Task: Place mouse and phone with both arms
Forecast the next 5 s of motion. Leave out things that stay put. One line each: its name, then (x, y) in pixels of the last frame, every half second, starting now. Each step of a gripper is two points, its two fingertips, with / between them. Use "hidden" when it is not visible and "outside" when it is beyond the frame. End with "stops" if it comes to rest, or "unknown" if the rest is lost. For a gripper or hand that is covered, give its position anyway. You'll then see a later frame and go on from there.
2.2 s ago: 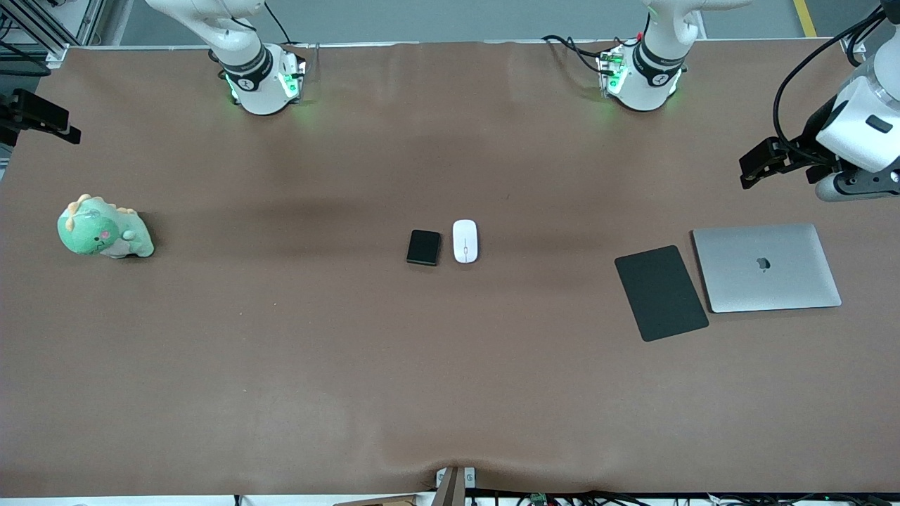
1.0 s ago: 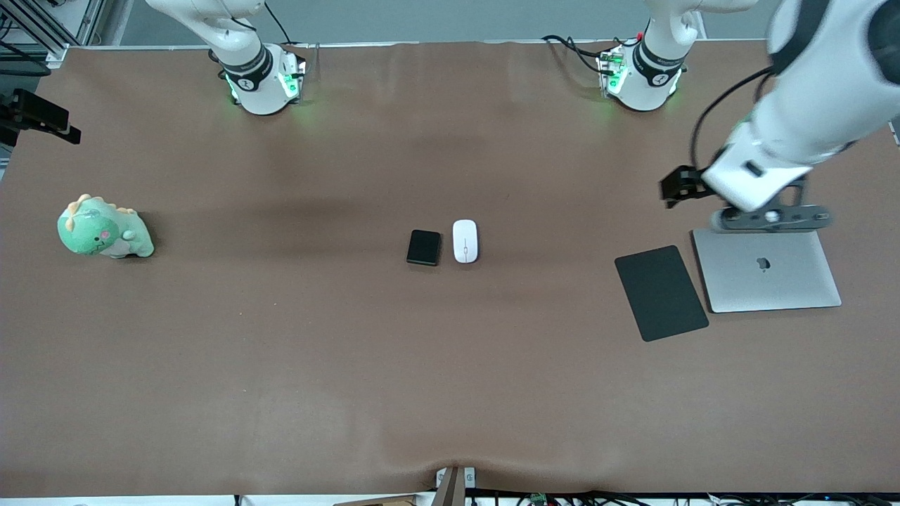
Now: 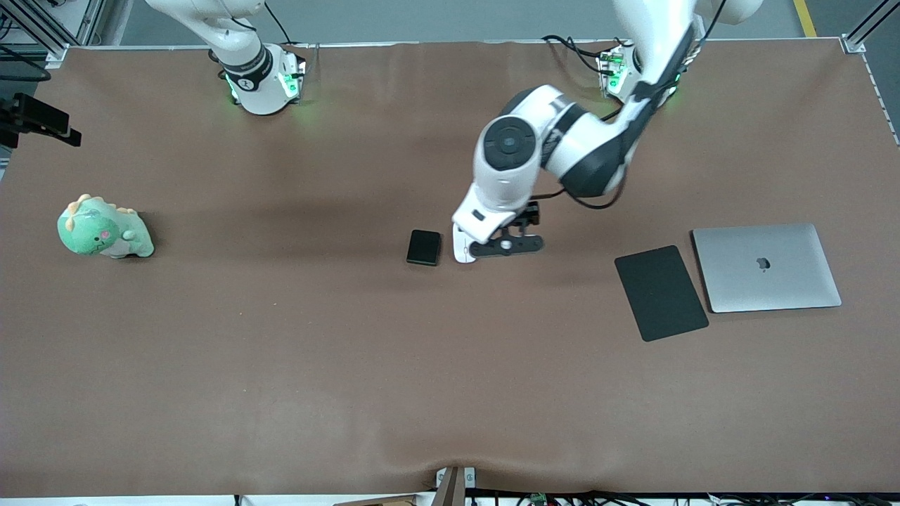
white computer mouse: (465, 240) (465, 240) (465, 240) (465, 240) (465, 240) (478, 245) (548, 262) (628, 282) (676, 289) (688, 287) (681, 288)
robot's left gripper: (476, 232)/(519, 228) (443, 237)/(481, 231) (440, 242)/(477, 237) (446, 241)/(480, 237) (454, 240)/(476, 238) (463, 243)/(486, 241) (517, 265)/(543, 264) (617, 291)/(644, 291) (673, 292)/(699, 293) stops
robot's right gripper: (20, 142)/(78, 140) (45, 165)/(99, 163) (74, 188)/(123, 186) (138, 195)/(184, 192) (169, 200)/(213, 201) (205, 210)/(248, 212) (263, 211)/(306, 216) (306, 219)/(348, 222) (360, 228)/(398, 233) (393, 236)/(429, 242) (406, 240)/(439, 246)

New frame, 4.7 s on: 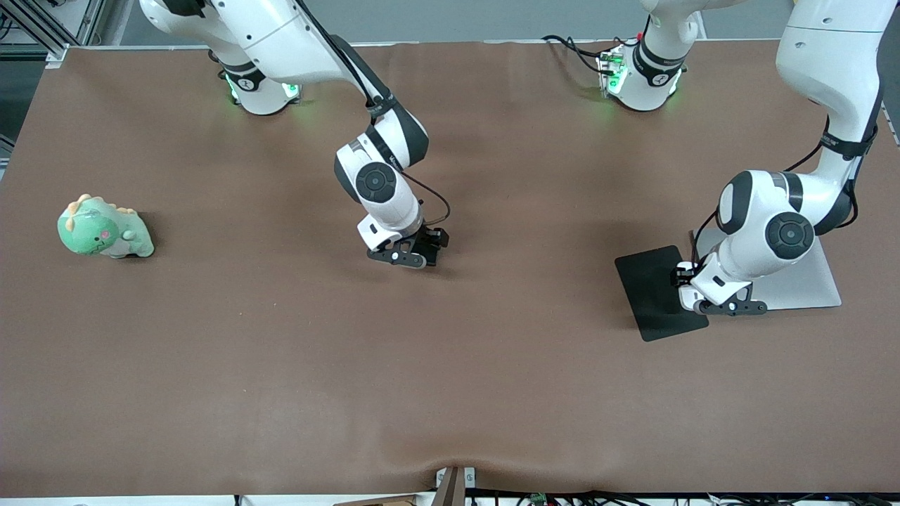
white computer mouse: (688, 285) (675, 290) (666, 290) stops
black folded phone: (423, 247) (423, 247) (423, 247) (419, 249) (395, 246) (354, 244) (311, 242) (268, 240) (226, 236) (201, 232) (203, 232)
robot's left gripper: (678, 285)/(703, 285) (664, 289)/(688, 290) (655, 289)/(679, 290) (648, 289)/(675, 290) (667, 299)/(709, 301) (735, 283)/(790, 281) (754, 227)/(814, 225) (726, 193)/(789, 194) (725, 174)/(788, 175) stops
robot's right gripper: (404, 240)/(438, 245) (407, 241)/(441, 246) (411, 244)/(438, 248) (405, 242)/(433, 247) (379, 239)/(408, 245) (341, 234)/(369, 238) (297, 238)/(325, 240) (254, 237)/(281, 238) (211, 233)/(238, 233) (187, 230)/(214, 230) (188, 230)/(216, 230)

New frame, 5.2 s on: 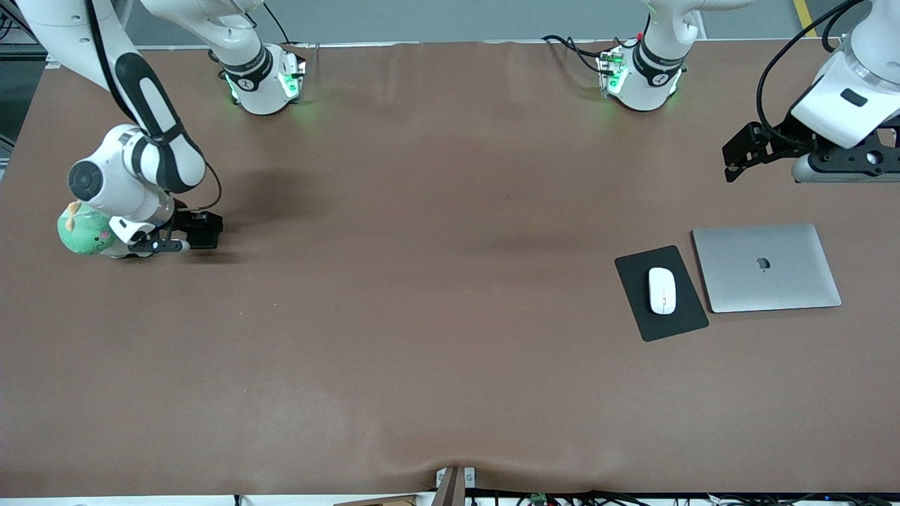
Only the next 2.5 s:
robot's left gripper: (729, 178)/(792, 178) (731, 186)/(793, 186) (748, 182)/(810, 180) (757, 182)/(819, 179) (762, 178)/(825, 177) (769, 172)/(833, 171)
robot's right gripper: (186, 228)/(219, 227) (166, 243)/(200, 240) (126, 259)/(165, 254) (99, 264)/(142, 256) (47, 259)/(96, 248) outside/(54, 197)

